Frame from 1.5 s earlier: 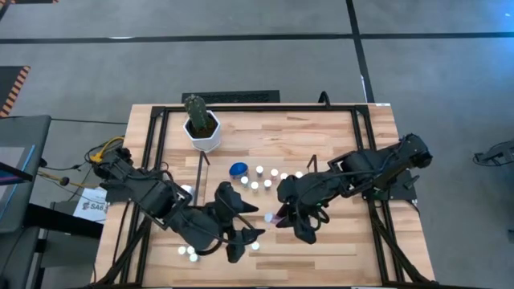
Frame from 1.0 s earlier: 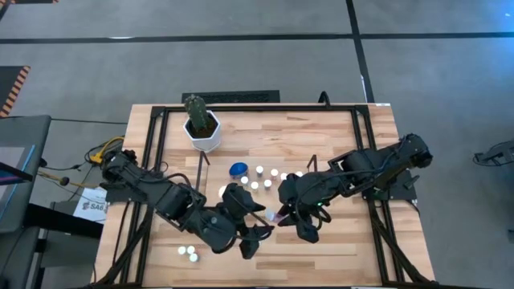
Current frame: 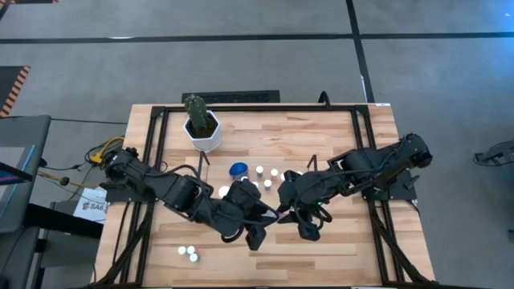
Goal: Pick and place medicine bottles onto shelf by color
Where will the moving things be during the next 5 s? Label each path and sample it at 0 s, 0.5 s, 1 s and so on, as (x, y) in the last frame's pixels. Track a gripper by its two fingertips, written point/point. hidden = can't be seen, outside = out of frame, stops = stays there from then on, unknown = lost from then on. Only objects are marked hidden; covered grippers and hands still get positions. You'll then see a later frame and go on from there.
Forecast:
small purple bottle with white cap: (275, 215) (266, 209) (258, 203) hidden hidden hidden hidden hidden hidden hidden hidden
robot's left gripper: (271, 211)/(276, 219) (272, 212)/(275, 218) (250, 199)/(254, 204) (236, 206)/(240, 211) (240, 206)/(244, 211) (242, 205)/(245, 209) (242, 200)/(245, 205) (240, 200)/(243, 205) (243, 204)/(246, 209) (243, 202)/(246, 207) (236, 198)/(238, 203)
robot's right gripper: (278, 224)/(276, 215) (280, 225)/(278, 213) (308, 214)/(305, 198) (313, 207)/(311, 193) (313, 207)/(311, 194) (313, 207)/(311, 194) (313, 207)/(311, 194) (309, 208)/(307, 195) (290, 205)/(289, 192) (276, 198)/(275, 185) (273, 189)/(273, 177)

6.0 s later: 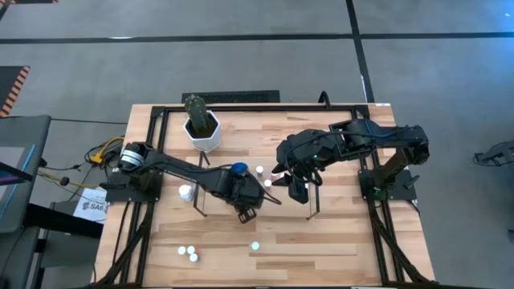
robot's left gripper: (242, 195)/(245, 200) (238, 192)/(241, 198) (240, 187)/(247, 196) (230, 177)/(237, 188) (181, 178)/(193, 188) (165, 183)/(178, 187) (168, 181)/(180, 188) (178, 180)/(181, 194) (182, 184)/(186, 197) stops

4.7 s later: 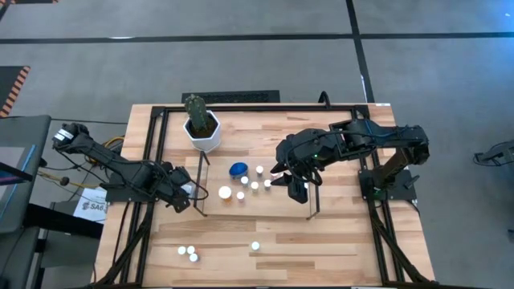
large white square bottle: (186, 193) (186, 192) (181, 180) (188, 173) (202, 169) hidden hidden hidden hidden (224, 177) (225, 177)
robot's left gripper: (184, 183)/(189, 194) (184, 187)/(187, 194) (180, 178)/(184, 185) (176, 161)/(181, 168) (200, 161)/(204, 169) (212, 162)/(215, 170) (216, 163)/(221, 171) (219, 168)/(224, 174) (220, 168)/(225, 175) (221, 172)/(224, 179) (223, 171)/(224, 180)

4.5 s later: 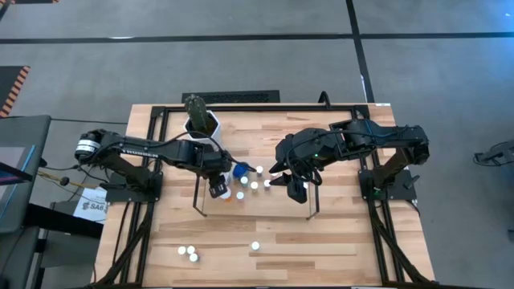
robot's left gripper: (221, 172)/(224, 179) (223, 171)/(224, 180) (225, 174)/(226, 182) (225, 172)/(227, 181) (225, 167)/(228, 179) (217, 172)/(220, 185) (190, 220)/(197, 232) (183, 250)/(194, 260) (176, 240)/(180, 256) (177, 244)/(178, 261) (181, 238)/(182, 255)

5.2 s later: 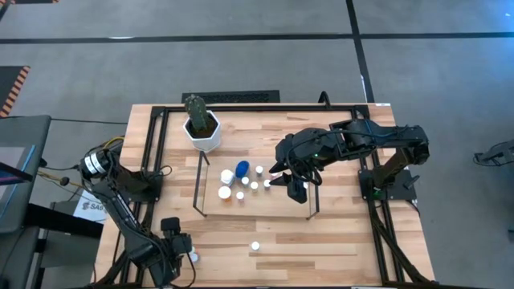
robot's left gripper: (182, 238)/(183, 255) (185, 241)/(185, 256) (181, 247)/(181, 253) (176, 239)/(177, 245) (211, 233)/(213, 240) (231, 210)/(233, 215) (237, 202)/(238, 208) (238, 203)/(239, 209) (238, 199)/(240, 210) (231, 204)/(234, 217) (203, 237)/(211, 249)

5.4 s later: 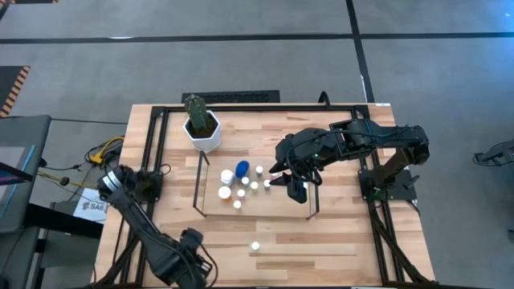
robot's left gripper: (182, 254)/(193, 261) (184, 254)/(197, 258) (187, 247)/(201, 251) (192, 248)/(201, 249) (198, 243)/(204, 245) (221, 235)/(226, 238) (245, 221)/(249, 225) (250, 211)/(251, 217) (250, 204)/(250, 209) stops

